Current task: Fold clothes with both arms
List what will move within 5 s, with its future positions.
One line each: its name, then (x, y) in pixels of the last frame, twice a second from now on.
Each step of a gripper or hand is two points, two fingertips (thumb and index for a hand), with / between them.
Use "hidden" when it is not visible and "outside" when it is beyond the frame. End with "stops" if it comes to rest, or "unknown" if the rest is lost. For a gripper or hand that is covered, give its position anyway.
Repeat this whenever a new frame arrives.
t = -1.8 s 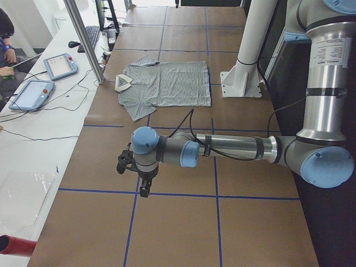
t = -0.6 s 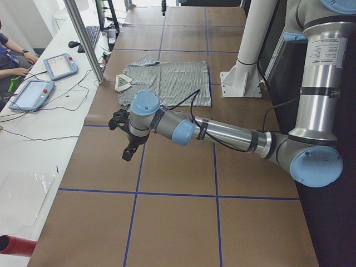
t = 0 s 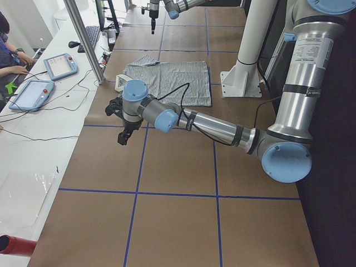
robot's left gripper: (125, 143)/(136, 130) (125, 128)/(134, 115) (127, 124)/(135, 111) (128, 125)/(135, 111) (127, 124)/(135, 110) (127, 124)/(135, 111) (128, 124)/(135, 111) (128, 125)/(136, 111) (128, 125)/(135, 111) (128, 116)/(134, 103) (135, 112)/(137, 99)
robot's right gripper: (153, 35)/(153, 31) (148, 52)/(149, 47) (147, 57)/(147, 51) (145, 58)/(146, 53) (145, 59)/(146, 54) (145, 57)/(145, 57) (142, 58)/(142, 57) (142, 67)/(142, 67) (140, 71)/(140, 71) (146, 65)/(146, 60) (166, 46)/(166, 40)

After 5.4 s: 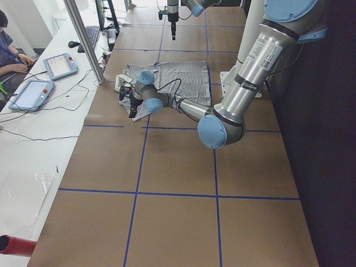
human hand on the left: (24, 65)/(28, 71) (26, 66)/(30, 70) (27, 66)/(30, 70) (27, 66)/(30, 70) (27, 67)/(31, 70) (25, 60)/(28, 63) (23, 55)/(26, 59) stops
robot's left gripper: (131, 117)/(132, 106) (134, 122)/(135, 112) (135, 124)/(135, 114) (134, 121)/(135, 116) (134, 106)/(134, 106) (138, 88)/(138, 88) (137, 89)/(137, 88) (145, 86)/(144, 75) (166, 87)/(165, 76) (180, 89)/(179, 78) (182, 90)/(181, 79)
robot's right gripper: (174, 41)/(174, 36) (177, 42)/(177, 37) (177, 44)/(178, 39) (177, 44)/(178, 39) (177, 44)/(178, 39) (177, 44)/(178, 39) (177, 44)/(178, 39) (179, 47)/(180, 42) (187, 53)/(188, 46) (194, 58)/(194, 52) (198, 61)/(198, 55)

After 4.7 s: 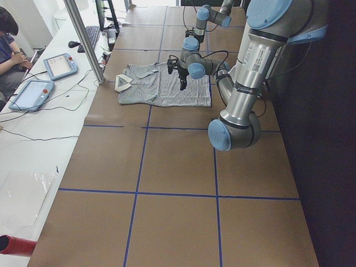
robot's left gripper: (181, 90)/(180, 79) (182, 91)/(181, 80) (182, 90)/(181, 79) (182, 90)/(181, 79) (182, 90)/(181, 79) (182, 90)/(181, 79) (188, 93)/(186, 82) (209, 98)/(203, 89) (214, 103)/(207, 95) (214, 107)/(208, 100) (214, 107)/(208, 99)
robot's right gripper: (195, 59)/(196, 53) (200, 63)/(200, 56) (204, 65)/(204, 59) (205, 66)/(205, 60) (205, 65)/(205, 62) (205, 64)/(205, 63) (204, 63)/(204, 63) stops

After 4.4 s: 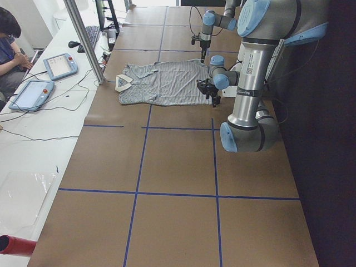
striped polo shirt: (166, 83) (166, 83) (165, 83) (166, 83) (166, 82) (173, 81) (184, 80) (176, 81) (169, 83) (165, 84) (162, 85)
robot's left gripper: (214, 107)/(208, 99) (214, 107)/(208, 99) (213, 106)/(209, 101) (211, 104)/(210, 103) (211, 100)/(211, 99) (216, 94)/(216, 94) (229, 86)/(229, 86) (218, 87)/(217, 86) (196, 82)/(196, 81) (174, 89)/(174, 89) (154, 97)/(154, 97)
robot's right gripper: (202, 63)/(202, 63) (202, 63)/(202, 62) (202, 62)/(202, 62) (202, 62)/(202, 62) (202, 61)/(202, 60) (208, 54)/(208, 54) (216, 48)/(216, 48) (202, 50)/(202, 50) (182, 48)/(182, 48) (166, 52)/(166, 52) (150, 57)/(150, 57)

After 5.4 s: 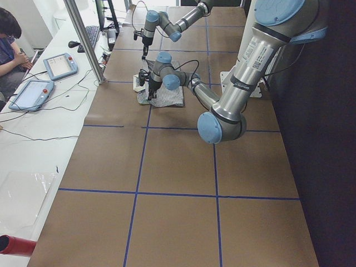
striped polo shirt: (160, 85) (160, 85) (160, 85) (160, 85) (160, 85) (160, 85) (161, 84) (164, 83) (167, 81) (173, 80) (179, 78)
human hand on the left: (23, 55)/(28, 59) (23, 55)/(28, 59) (23, 55)/(28, 59) (23, 55)/(28, 59) (23, 55)/(28, 59) (23, 56)/(28, 61) (24, 58)/(28, 62) (25, 59)/(29, 64) stops
robot's left gripper: (149, 100)/(149, 100) (149, 102)/(149, 102) (147, 98)/(147, 98) (146, 98)/(146, 98) (147, 99)/(145, 92) (148, 96)/(146, 85) (148, 94)/(146, 83) (148, 94)/(146, 83) (148, 93)/(146, 82) (149, 92)/(147, 81) (154, 92)/(152, 80)
robot's right gripper: (144, 59)/(144, 59) (143, 60)/(143, 59) (143, 60)/(143, 60) (144, 62)/(144, 61) (148, 62)/(148, 57) (166, 61)/(165, 57) (173, 64)/(172, 60) (174, 65)/(174, 64) (183, 61)/(183, 61) (208, 60)/(208, 60) (221, 62)/(220, 61)

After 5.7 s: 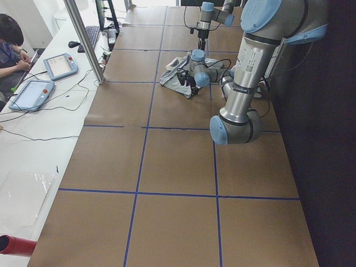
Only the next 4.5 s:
striped polo shirt: (188, 76) (188, 76) (188, 76) (187, 77) (186, 78) (184, 79) (177, 82) (170, 85) (164, 87) (164, 88)
human hand on the left: (26, 62)/(30, 66) (26, 62)/(30, 66) (26, 62)/(30, 66) (26, 62)/(30, 66) (26, 61)/(31, 66) (26, 61)/(31, 66) (24, 58)/(29, 63) (21, 56)/(26, 60) (19, 54)/(24, 59) (19, 54)/(24, 59)
robot's left gripper: (192, 96)/(187, 87) (190, 98)/(186, 90) (188, 99)/(184, 92) (188, 98)/(185, 93) (186, 94)/(186, 94) (164, 97)/(164, 96) (137, 91)/(137, 91) (128, 91)/(128, 89) (129, 93)/(128, 82) (144, 88)/(144, 77)
robot's right gripper: (201, 57)/(199, 54) (197, 55)/(196, 52) (197, 55)/(196, 52) (197, 55)/(196, 52) (197, 55)/(196, 52) (197, 54)/(195, 52) (195, 54)/(194, 51) (194, 54)/(193, 51) (193, 58)/(192, 54) (187, 69)/(186, 63)

